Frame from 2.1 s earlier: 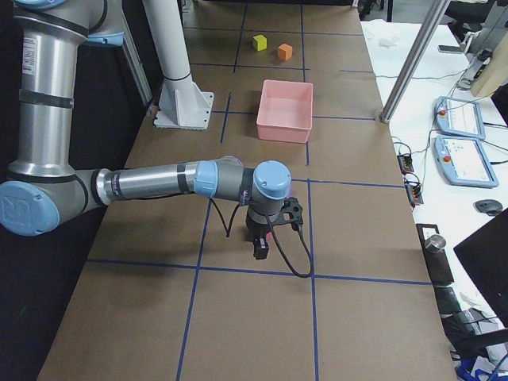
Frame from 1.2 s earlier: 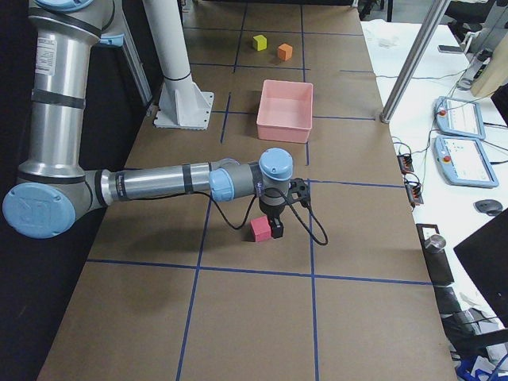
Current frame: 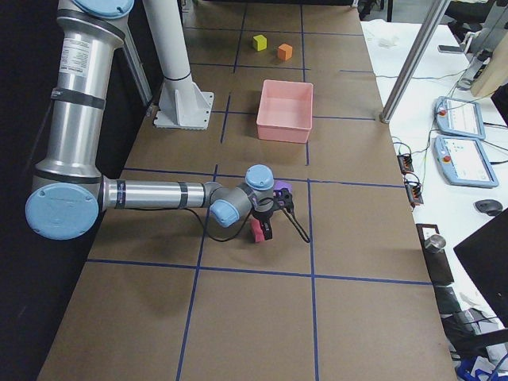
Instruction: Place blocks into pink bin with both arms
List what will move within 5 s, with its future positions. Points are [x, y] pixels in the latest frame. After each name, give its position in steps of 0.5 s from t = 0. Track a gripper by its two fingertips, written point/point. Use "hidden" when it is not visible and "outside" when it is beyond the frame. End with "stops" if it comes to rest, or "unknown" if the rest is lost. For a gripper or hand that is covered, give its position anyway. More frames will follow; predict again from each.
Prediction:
red block: [260, 229] [262, 228] [267, 198] [273, 157] [279, 115] [281, 114] [281, 126] hidden hidden hidden [281, 126]
robot's left gripper: outside outside outside outside outside outside outside [291, 7]/[282, 12] [291, 26]/[284, 32] [288, 39]/[281, 45] [288, 43]/[280, 50]
robot's right gripper: [260, 218]/[266, 238] [259, 223]/[264, 238] [266, 194]/[270, 207] [278, 136]/[279, 148] [281, 103]/[279, 113] [283, 96]/[278, 109] [290, 104]/[288, 118] [302, 131]/[306, 147] [298, 173]/[309, 193] [287, 194]/[298, 216] [285, 196]/[297, 218]

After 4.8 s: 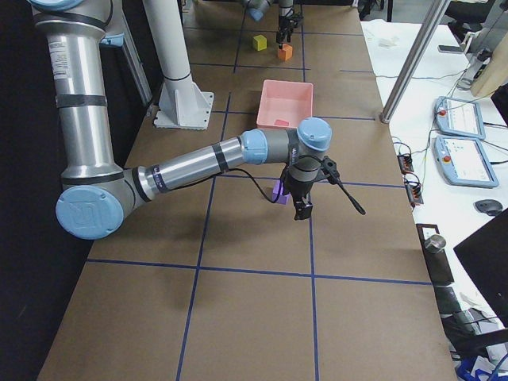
orange block: [285, 52] [285, 52] [285, 52] [288, 49] [290, 47] [291, 54] [287, 72] [283, 91] [281, 102] stops
robot's left gripper: [288, 41]/[280, 48] [288, 45]/[281, 51] [286, 50]/[279, 56] [286, 51]/[281, 56] [291, 46]/[288, 51] [288, 58]/[287, 63] [286, 76]/[285, 85] stops
robot's right gripper: [286, 195]/[297, 218] [285, 196]/[297, 218] [285, 195]/[297, 218] [285, 197]/[296, 219] [283, 197]/[294, 220] [285, 192]/[297, 214] [288, 184]/[296, 206] [289, 176]/[291, 196] [287, 174]/[284, 192] [284, 179]/[281, 197] [281, 185]/[278, 202]

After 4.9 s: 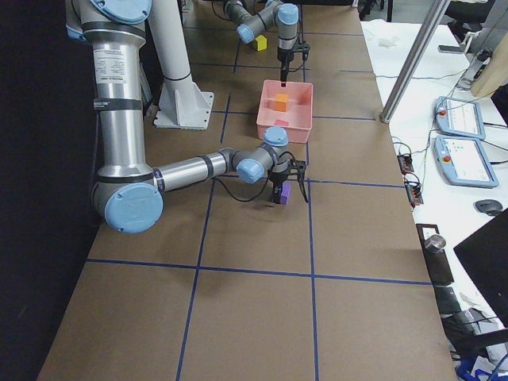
purple block: [282, 192] [281, 190] [285, 162] [288, 133] [288, 112] [281, 103] [275, 114] stops
robot's left gripper: [286, 75]/[284, 86] [289, 71]/[286, 81] [297, 49]/[291, 57] [299, 24]/[290, 31] [294, 15]/[285, 21] [290, 14]/[283, 21] [283, 17]/[277, 24] [272, 26]/[263, 32] [264, 31]/[255, 36] stops
robot's right gripper: [281, 185]/[278, 203] [281, 181]/[280, 192] [283, 157]/[283, 168] [290, 121]/[288, 131] [288, 94]/[284, 103] [284, 84]/[278, 96] [283, 90]/[278, 104] [282, 98]/[279, 112] stops

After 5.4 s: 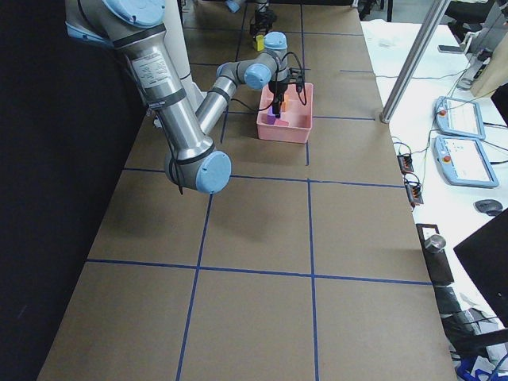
yellow block: [260, 43] [260, 43] [260, 43] [260, 43] [280, 44] [293, 55] [296, 83] [299, 107] stops
robot's left gripper: [265, 35]/[254, 40] [265, 40]/[254, 44] [261, 43]/[253, 46] [265, 41]/[258, 43] [282, 42]/[277, 45] [295, 47]/[291, 52] [297, 75]/[296, 82] [297, 81]/[297, 92] [301, 62]/[298, 72] [305, 26]/[299, 34] outside/[285, 2]
robot's right gripper: [281, 102]/[278, 117] [281, 104]/[278, 119] [281, 104]/[278, 118] [292, 108]/[292, 123] [299, 135]/[307, 153] [290, 177]/[302, 197] [273, 211]/[287, 234] [263, 221]/[275, 246] [263, 222]/[273, 248] stops

